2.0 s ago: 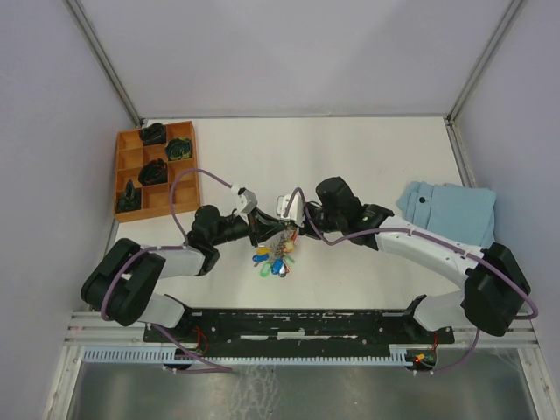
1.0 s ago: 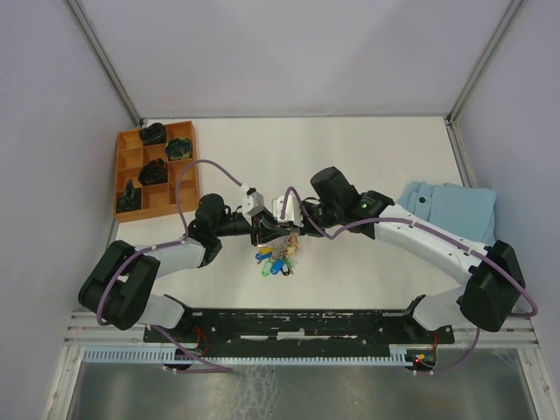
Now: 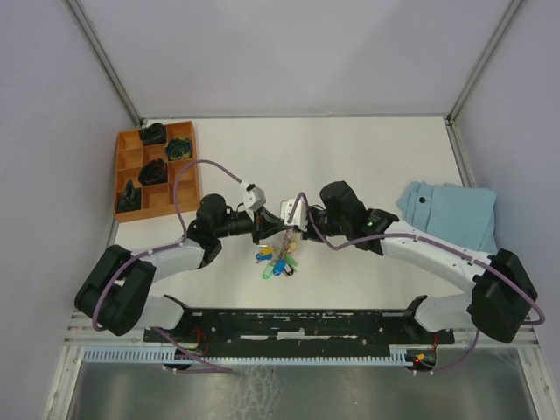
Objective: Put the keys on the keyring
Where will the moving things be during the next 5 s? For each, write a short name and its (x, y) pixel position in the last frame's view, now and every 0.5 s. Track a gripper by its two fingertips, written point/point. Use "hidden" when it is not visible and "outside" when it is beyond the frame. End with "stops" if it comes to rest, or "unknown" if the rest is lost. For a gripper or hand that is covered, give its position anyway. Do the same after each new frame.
red-handled keyring with tagged keys: (281, 251) (277, 251) (283, 251) (291, 251) (293, 250) (294, 250) (294, 250) (294, 250) (293, 249) (284, 248) (280, 248)
robot's left gripper: (288, 224)/(288, 224) (284, 221)/(284, 221) (280, 213)/(283, 219) (284, 224)/(287, 234) (289, 228)/(291, 237) (297, 232)/(299, 241) (296, 233)/(299, 242) (297, 233)/(299, 241) (297, 234)/(299, 242) (297, 231)/(299, 238) (295, 230)/(296, 238)
robot's right gripper: (293, 230)/(293, 230) (286, 233)/(286, 233) (289, 228)/(289, 228) (291, 227)/(291, 227) (309, 233)/(311, 229) (327, 252)/(331, 250) (325, 249)/(328, 248) (325, 253)/(327, 252) (326, 250)/(326, 250) (311, 232)/(311, 232) (304, 235)/(304, 235)

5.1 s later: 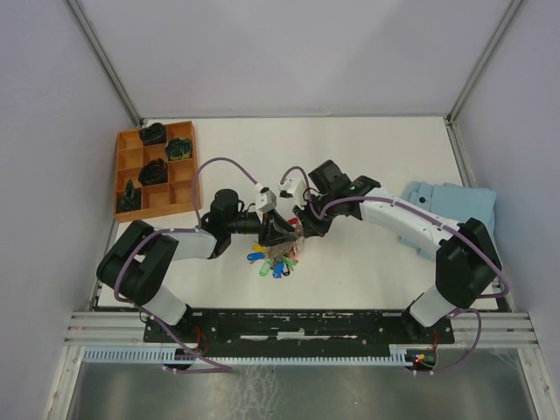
robot's left gripper: (295, 231)/(296, 238) (296, 235)/(296, 236) (295, 230)/(295, 230) (291, 226)/(291, 226) (290, 220)/(290, 221) (288, 223)/(291, 230) (289, 227)/(293, 234) (289, 230)/(293, 236) stops
robot's right gripper: (304, 235)/(304, 235) (300, 234)/(300, 234) (301, 232)/(301, 232) (293, 235)/(293, 235) (294, 230)/(294, 230) (295, 222)/(295, 222) (313, 233)/(314, 230) (322, 253)/(325, 251) (315, 244)/(317, 243) (313, 244)/(316, 242) (309, 240)/(309, 240)

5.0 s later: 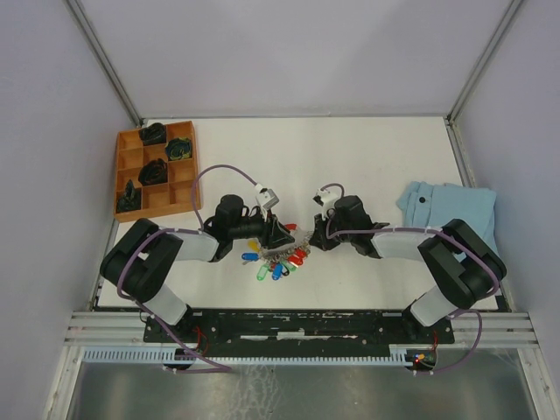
robot's left gripper: (290, 233)/(294, 239) (291, 230)/(295, 237) (291, 234)/(295, 239) (304, 233)/(307, 238) (307, 236)/(309, 240) (309, 240)/(309, 240) (297, 229)/(297, 229) (291, 223)/(291, 223) stops
robot's right gripper: (310, 241)/(310, 241) (306, 231)/(306, 231) (313, 242)/(315, 241) (322, 237)/(329, 235) (324, 238)/(333, 235) (322, 240)/(331, 236) (312, 234)/(319, 230) (301, 230)/(305, 224) (293, 227)/(296, 220) (290, 227)/(291, 223) (290, 226)/(290, 226)

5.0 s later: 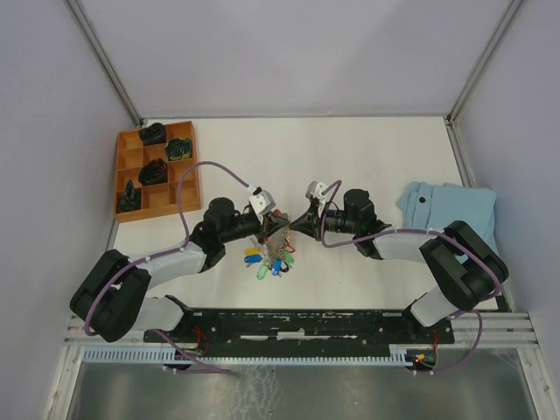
red-handled keyring with tagged keys: (274, 244) (272, 244) (275, 243) (278, 242) (278, 243) (279, 243) (278, 241) (277, 239) (276, 237) (286, 232) (297, 226)
robot's left gripper: (289, 221)/(289, 221) (288, 221)/(288, 221) (286, 218)/(289, 223) (285, 222)/(288, 229) (287, 224)/(289, 228) (290, 228)/(290, 228) (290, 228)/(290, 228) (286, 223)/(287, 225) (269, 209)/(278, 219) (246, 199)/(261, 206) (218, 198)/(242, 199)
robot's right gripper: (290, 226)/(290, 226) (286, 227)/(286, 227) (289, 225)/(289, 225) (293, 225)/(293, 225) (293, 227)/(293, 227) (295, 228)/(295, 228) (290, 231)/(290, 231) (290, 229)/(290, 229) (291, 213)/(291, 213) (322, 209)/(322, 209) (344, 220)/(347, 219)

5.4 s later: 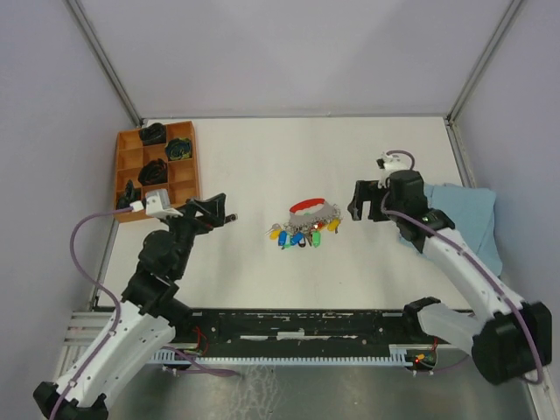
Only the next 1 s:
robot's left gripper: (199, 199)/(221, 193) (159, 212)/(182, 207) (154, 221)/(179, 215)
robot's right gripper: (350, 206)/(377, 204) (384, 212)/(414, 211) (388, 218)/(418, 218)

